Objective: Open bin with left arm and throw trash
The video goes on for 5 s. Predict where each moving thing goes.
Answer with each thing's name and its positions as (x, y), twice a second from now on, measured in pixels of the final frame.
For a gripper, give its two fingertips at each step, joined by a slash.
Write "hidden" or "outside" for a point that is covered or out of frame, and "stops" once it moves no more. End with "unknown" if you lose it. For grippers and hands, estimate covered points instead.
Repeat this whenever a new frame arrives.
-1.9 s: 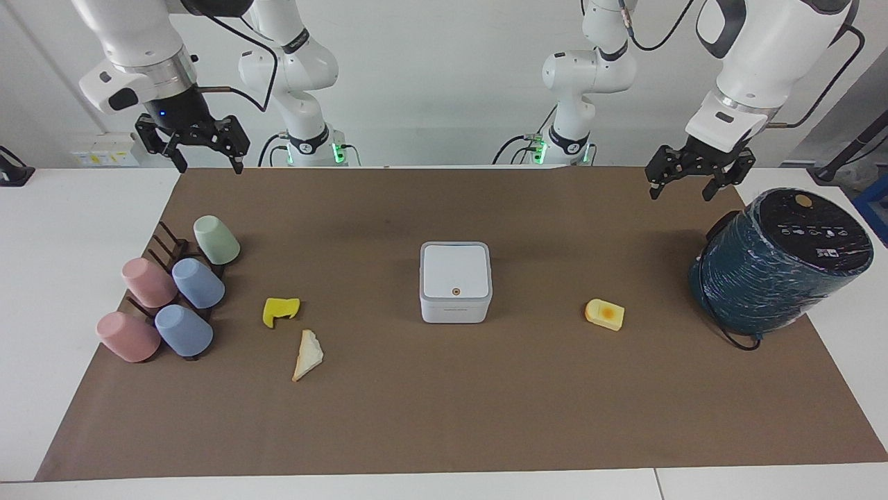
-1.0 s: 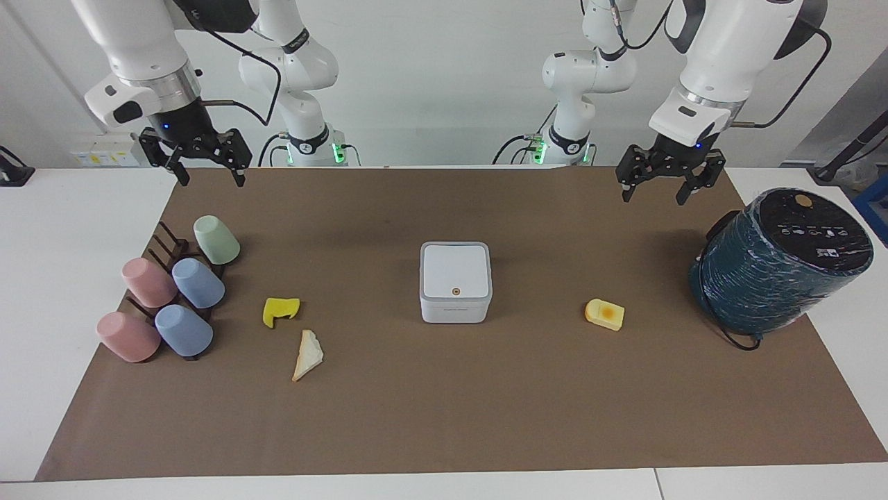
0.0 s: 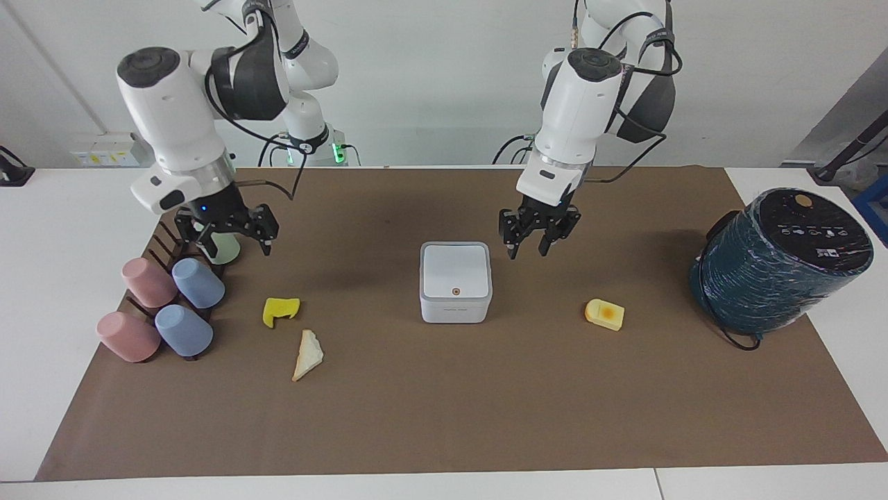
triangular bread piece: (308, 354) (308, 354) (308, 354) (308, 356) (310, 358) (300, 346) (313, 321) (370, 288) (432, 274) (447, 275) (453, 273)
robot's left gripper: (512, 257)/(542, 254) (506, 271)/(507, 271) (490, 280)/(491, 280) (466, 294)/(467, 294) (459, 298)/(460, 298) (460, 296)/(461, 295) (485, 271)/(486, 271) (548, 272)/(551, 271) (608, 291)/(637, 282) (601, 297)/(639, 292) (591, 316)/(628, 312)
robot's right gripper: (216, 256)/(266, 254) (253, 325)/(298, 315) (282, 345)/(319, 332) (297, 346)/(314, 339) (306, 344)/(312, 341) (301, 333)/(306, 332) (307, 302)/(311, 301) (373, 271)/(377, 269) (438, 255)/(442, 254) (452, 258)/(456, 257) (456, 255)/(459, 254)

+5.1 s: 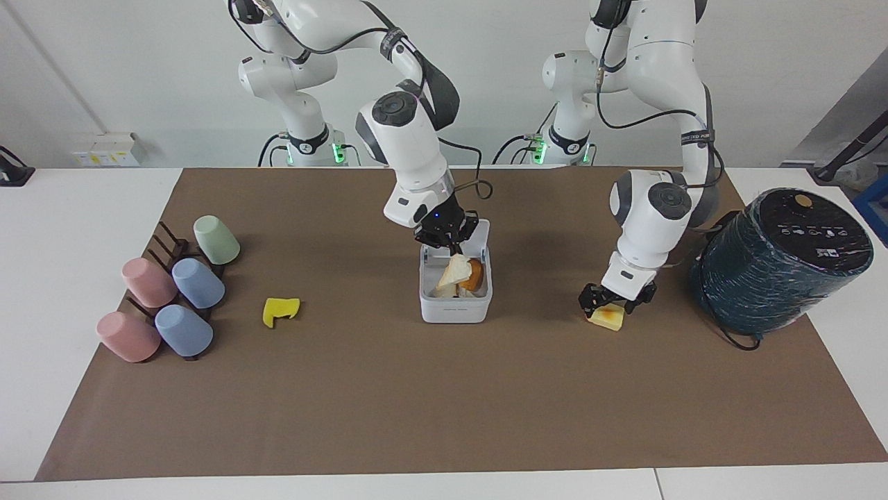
triangular bread piece: (454, 272) (458, 274) (442, 283) stops
pale yellow food chunk: (605, 315) (606, 314) (613, 311) (615, 315) (558, 301) (493, 285) (461, 283) stops
bright yellow peel scrap: (280, 310) (280, 310) (280, 310) (280, 310) (280, 310) (280, 310) (278, 308) (279, 309) (293, 301) (346, 286) (416, 271)
robot's left gripper: (590, 317)/(627, 313) (585, 316)/(621, 312) (597, 317)/(615, 315) (608, 319)/(613, 318) (555, 305)/(559, 305) (480, 287)/(484, 286) (453, 278)/(466, 277) (446, 278)/(482, 274) (526, 289)/(563, 281) (617, 280)/(653, 276) (669, 256)/(708, 256)
robot's right gripper: (456, 255)/(459, 254) (448, 255)/(462, 252) (432, 256)/(472, 247) (379, 275)/(423, 266) (286, 301)/(331, 296) (250, 313)/(293, 303) (251, 315)/(291, 305) (268, 315)/(286, 310) (282, 310)/(284, 310) (333, 290)/(335, 289) (432, 271)/(434, 271)

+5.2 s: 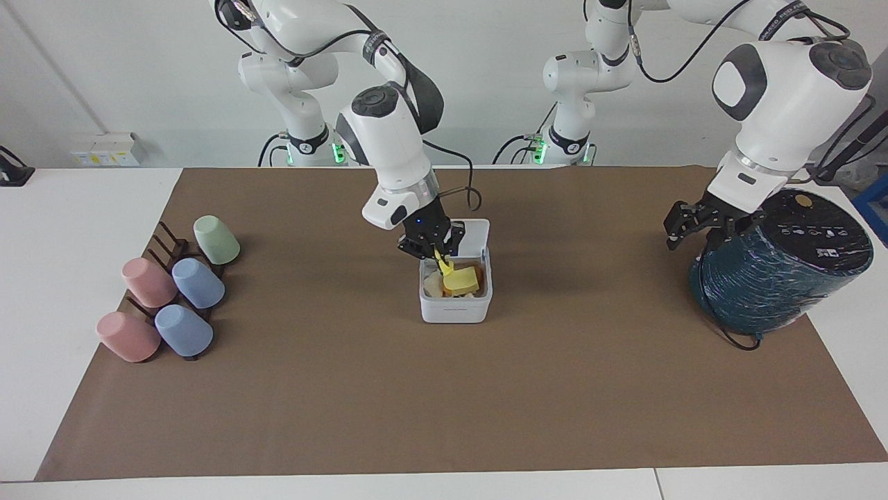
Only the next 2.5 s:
bright yellow peel scrap: (445, 265) (455, 275) (447, 290) stops
robot's left gripper: (673, 247)/(712, 247) (654, 239)/(696, 241) (646, 236)/(694, 239) (649, 226)/(698, 229) (651, 223)/(700, 225) (653, 221)/(702, 223)
robot's right gripper: (443, 269)/(445, 268) (448, 276)/(461, 274) (433, 275)/(473, 267) (403, 288)/(447, 281) (332, 285)/(379, 285) (262, 245)/(314, 248)

